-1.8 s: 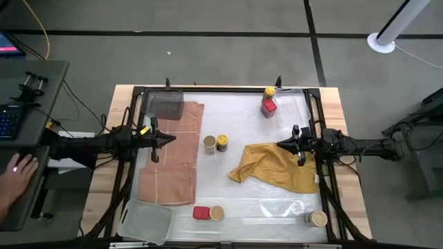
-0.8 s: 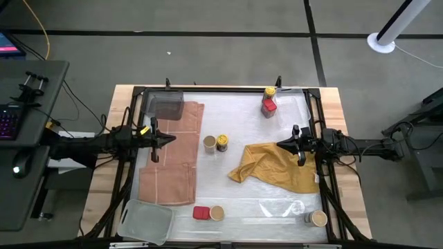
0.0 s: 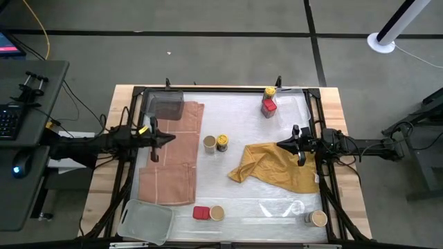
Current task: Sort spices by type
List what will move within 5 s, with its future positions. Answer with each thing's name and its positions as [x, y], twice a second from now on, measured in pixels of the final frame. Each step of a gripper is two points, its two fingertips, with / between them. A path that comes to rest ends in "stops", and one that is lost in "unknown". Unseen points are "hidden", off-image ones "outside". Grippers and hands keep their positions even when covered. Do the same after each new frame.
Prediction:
spice jar with tan lid: [210, 145] [210, 145] [210, 145] [210, 145] [210, 145] [210, 145] [210, 145] [210, 145] [208, 150] [206, 158] [206, 158]
robot's left gripper: [176, 137]/[176, 137] [178, 126]/[178, 127] [201, 118]/[204, 128] [206, 133]/[207, 145] [209, 130]/[210, 143] [209, 129]/[210, 142] [208, 128]/[211, 144] [212, 137]/[210, 153] [213, 133]/[213, 150] [209, 138]/[204, 154] [208, 144]/[201, 160]

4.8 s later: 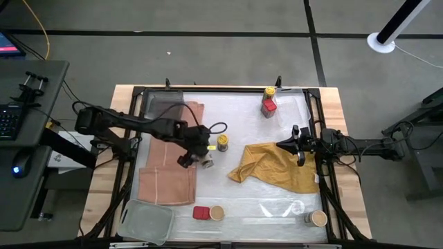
spice jar with tan lid: [206, 158] [206, 158] hidden hidden hidden [210, 139] [209, 122] [209, 105] [208, 89] [207, 73] [207, 70]
robot's left gripper: [209, 146]/[199, 160] [211, 149]/[200, 163] [215, 152]/[204, 164] [214, 155]/[204, 167] [212, 155]/[206, 164] [215, 117]/[216, 129] [216, 100]/[211, 109] [220, 96]/[217, 104] [219, 79]/[217, 80] [213, 65]/[209, 59] [213, 64]/[208, 58]
robot's right gripper: [276, 145]/[276, 145] [276, 145]/[276, 145] [276, 145]/[276, 145] [276, 145]/[276, 145] [276, 145]/[276, 145] [276, 145]/[276, 145] [278, 135]/[278, 135] [276, 117]/[276, 117] [231, 125]/[233, 120] [223, 115]/[229, 98] [211, 98]/[220, 83]

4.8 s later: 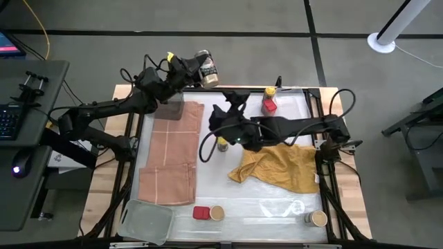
spice jar with tan lid: [206, 69] [208, 72] [203, 67] [199, 64] [197, 62] [197, 58] [198, 58] [198, 58] [198, 59] [199, 61] [200, 64]
robot's left gripper: [212, 63]/[207, 56] [213, 65]/[208, 59] [207, 56]/[200, 53] [206, 57]/[198, 56] [204, 52]/[194, 47] [201, 51]/[191, 44] [203, 51]/[192, 44] [203, 52]/[193, 44] [203, 52]/[193, 45] [205, 54]/[194, 47] [208, 59]/[198, 52]
robot's right gripper: [214, 104]/[221, 89] [208, 93]/[219, 78] [204, 98]/[218, 82] [218, 91]/[228, 81] [214, 95]/[225, 83] [216, 90]/[227, 73] [207, 98]/[213, 82] [206, 95]/[214, 78] [206, 96]/[212, 78] [203, 86]/[209, 68] [203, 79]/[208, 62]

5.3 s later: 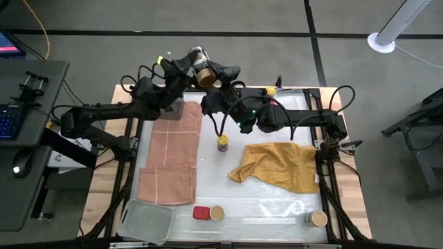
spice jar with tan lid: [201, 66] [203, 65] [205, 64] [219, 53] [241, 50] hidden hidden hidden [289, 91] [285, 92] [285, 93]
robot's left gripper: [208, 60]/[198, 52] [208, 60]/[199, 52] [209, 58]/[198, 51] [210, 59]/[200, 56] [216, 88]/[213, 99] [195, 85]/[199, 103] [200, 102]/[202, 118] [191, 105]/[195, 118] [187, 108]/[191, 120] [188, 90]/[196, 100] [181, 76]/[190, 85]
robot's right gripper: [203, 80]/[208, 63] [203, 77]/[208, 64] [207, 76]/[213, 63] [216, 67]/[224, 54] [245, 54]/[259, 42] [236, 93]/[246, 83] [230, 119]/[237, 108] [261, 104]/[270, 94] [285, 90]/[297, 88] [281, 94]/[291, 93] [281, 93]/[292, 94]

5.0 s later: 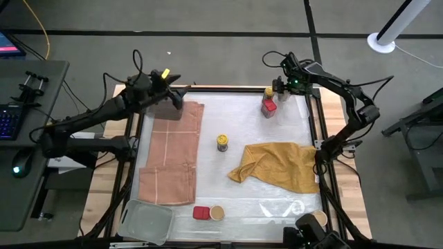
robot's right gripper: [281, 93]/[292, 94] [280, 92]/[291, 95] [278, 95]/[289, 97] [276, 95]/[288, 96] [277, 92]/[293, 92] [285, 87]/[301, 86] [296, 112]/[313, 110] [304, 112]/[321, 110] [302, 116]/[319, 112] [299, 121]/[316, 116] [294, 92]/[312, 87]

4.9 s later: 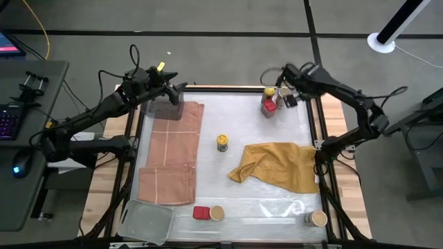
robot's left gripper: [178, 74]/[187, 83] [178, 76]/[187, 84] [178, 75]/[187, 84] [178, 76]/[187, 84] [181, 82]/[188, 90] [185, 94]/[189, 103] [189, 113]/[192, 119] [194, 126]/[195, 134] stops
robot's right gripper: [297, 102]/[314, 96] [290, 72]/[308, 73] [260, 79]/[275, 80] [259, 82]/[275, 79] [251, 94]/[264, 89] [261, 140]/[274, 129] [301, 194]/[317, 181] [310, 224]/[329, 213] stops

